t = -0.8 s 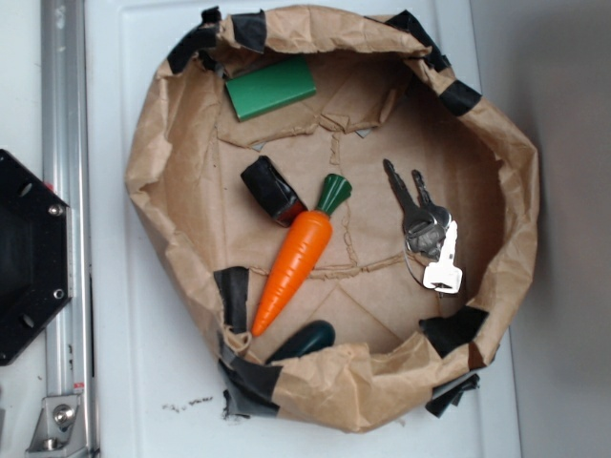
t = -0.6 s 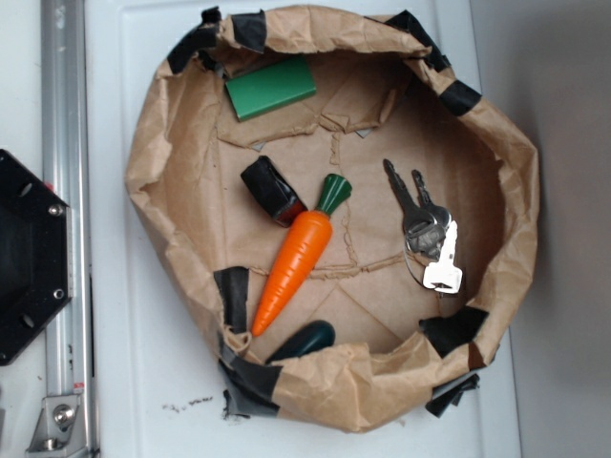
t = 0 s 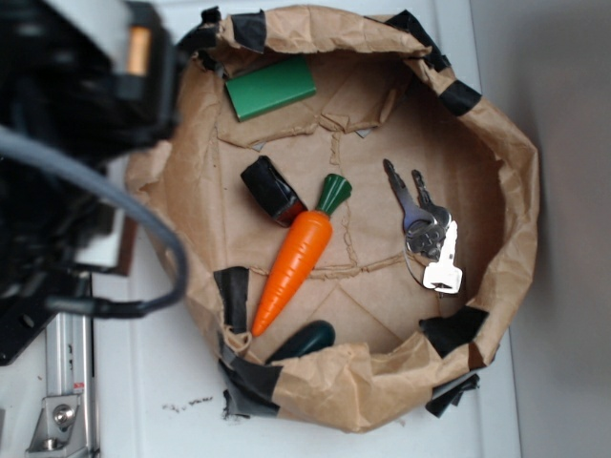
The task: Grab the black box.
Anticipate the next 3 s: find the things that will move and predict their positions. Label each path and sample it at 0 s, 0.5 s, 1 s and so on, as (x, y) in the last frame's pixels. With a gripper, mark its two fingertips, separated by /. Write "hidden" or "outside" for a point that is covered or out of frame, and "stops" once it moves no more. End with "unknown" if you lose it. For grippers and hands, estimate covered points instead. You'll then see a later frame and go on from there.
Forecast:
robot gripper: (164, 153)/(126, 250) (323, 154)/(248, 214) (317, 161)/(248, 213) (309, 168)/(249, 211) (300, 174)/(255, 206) (296, 176)/(264, 200) (302, 159)/(274, 181)

